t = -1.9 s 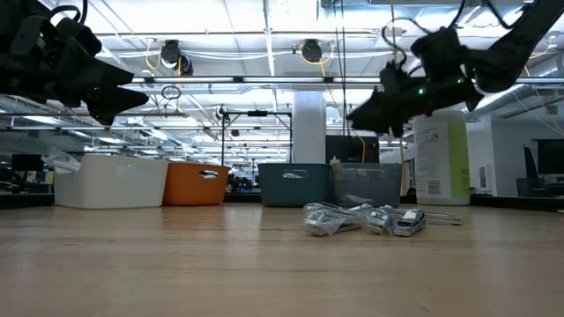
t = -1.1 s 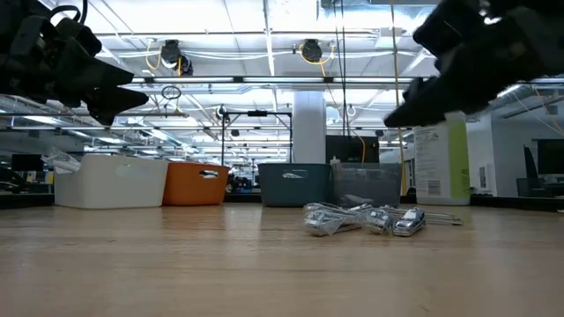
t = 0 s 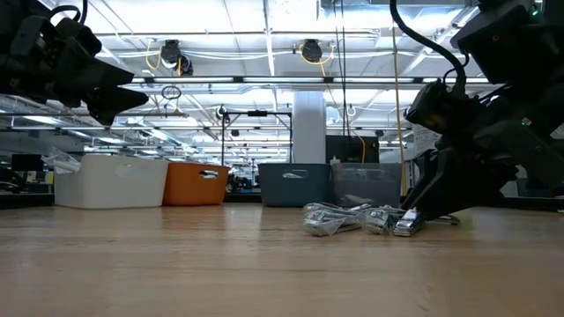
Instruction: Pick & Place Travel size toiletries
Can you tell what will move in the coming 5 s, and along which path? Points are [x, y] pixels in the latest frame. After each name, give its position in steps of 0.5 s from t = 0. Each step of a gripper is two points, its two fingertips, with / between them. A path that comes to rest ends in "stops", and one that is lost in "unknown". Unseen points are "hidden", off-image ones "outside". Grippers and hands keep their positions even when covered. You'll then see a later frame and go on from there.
silver nail clipper: [420, 216] [419, 216] [426, 154] [425, 111] [426, 106] [411, 114] [390, 129] [380, 148] [375, 172] hidden hidden
translucent grey bin: [367, 185] [367, 185] [367, 185] [367, 185] [367, 185] [367, 185] [367, 185] [371, 185] [379, 185] [379, 185] [374, 185]
robot's right gripper: [413, 228]/[407, 225] [411, 227]/[408, 226] [403, 152]/[400, 153] [422, 112]/[419, 114] [433, 86]/[429, 90] [395, 109]/[395, 112] [389, 131]/[390, 133] [358, 136]/[360, 137] [361, 179]/[363, 179] [357, 174]/[361, 175] [337, 138]/[343, 145]

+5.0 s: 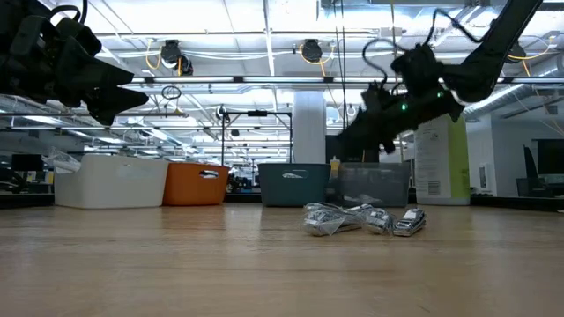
plastic-wrapped nail clipper: [365, 208] [365, 208] [365, 208] [365, 208] [365, 208] [365, 208] [370, 208] [374, 209] [367, 204] [360, 151] [374, 118]
robot's right gripper: [337, 138]/[343, 145] [339, 74]/[333, 89] [344, 179]/[345, 181] [328, 201]/[334, 199] [350, 218]/[354, 214] [354, 185]/[358, 185] [365, 203]/[371, 202] [367, 211]/[372, 210] [365, 207]/[365, 207] [352, 149]/[352, 150] [364, 117]/[364, 118]

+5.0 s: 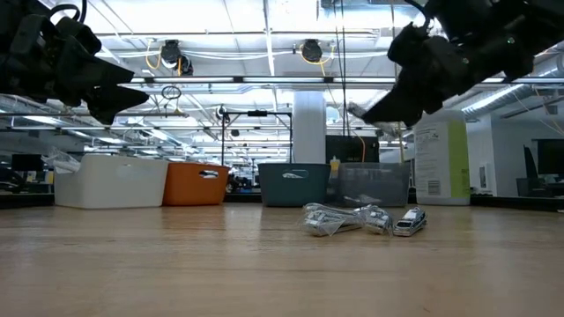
plastic-wrapped nail clipper: [374, 118] [373, 131] [373, 144] [373, 154] [372, 155] [372, 157] hidden hidden hidden hidden hidden
robot's right gripper: [364, 117]/[364, 118] [365, 132]/[366, 132] [369, 157]/[371, 157] [366, 155]/[370, 156] [365, 154]/[371, 157] [364, 154]/[373, 157] [361, 154]/[369, 157] [354, 143]/[359, 148] [360, 119]/[351, 126] [376, 195]/[364, 192] [371, 217]/[361, 213]

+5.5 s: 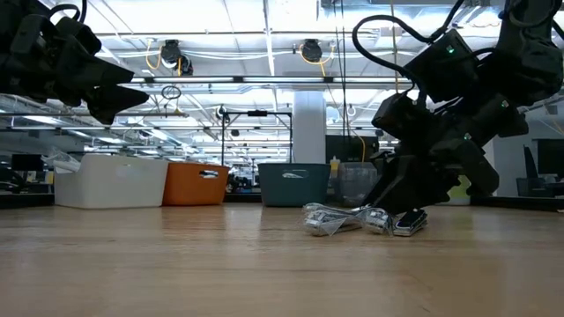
silver nail clipper: [342, 212] [340, 212] [339, 201] [336, 143] [338, 105] [347, 107] [360, 134] hidden hidden hidden hidden
robot's right gripper: [368, 214]/[360, 211] [365, 214]/[362, 213] [355, 199]/[353, 199] [347, 142]/[345, 143] [355, 102]/[353, 104] [348, 109]/[348, 111] [368, 141]/[370, 141] [371, 153]/[374, 153] [368, 152]/[376, 154] [346, 123]/[348, 129] [385, 99]/[367, 111]

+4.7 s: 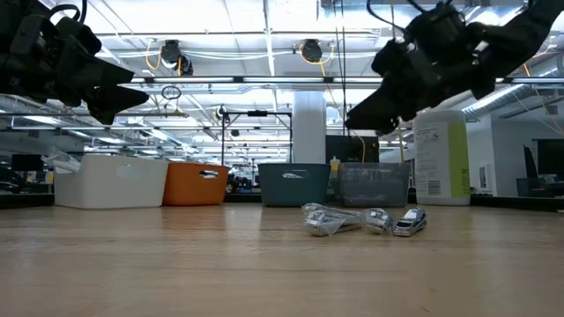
silver nail clipper: [410, 223] [410, 223] [410, 223] [417, 225] [425, 226] [427, 223] [416, 157] [410, 123] [378, 112] [348, 113] [354, 133]
robot's right gripper: [349, 113]/[346, 123] [404, 102]/[382, 113] [419, 180]/[393, 186] [448, 228]/[414, 230] [447, 234]/[427, 235] [441, 233]/[432, 233] [422, 154]/[414, 157] [418, 113]/[411, 116] [379, 123]/[376, 126] [342, 105]/[342, 107] [357, 136]/[358, 137]

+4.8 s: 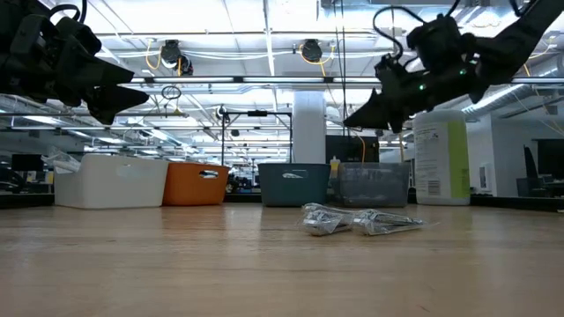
silver nail clipper: [346, 122] [367, 148] hidden hidden hidden hidden hidden hidden hidden hidden hidden
plastic-wrapped nail clipper: [386, 223] [386, 223] [386, 223] [386, 223] [386, 223] [386, 223] [386, 223] [387, 223] [387, 223] [392, 204] [401, 172]
robot's right gripper: [346, 122]/[347, 124] [368, 148]/[370, 149] [367, 147]/[372, 150] [365, 146]/[371, 149] [346, 123]/[348, 129] [369, 84]/[360, 96] [426, 97]/[400, 111] [408, 203]/[368, 202] [415, 248]/[388, 242] [407, 247]/[397, 245] [398, 218]/[389, 217]

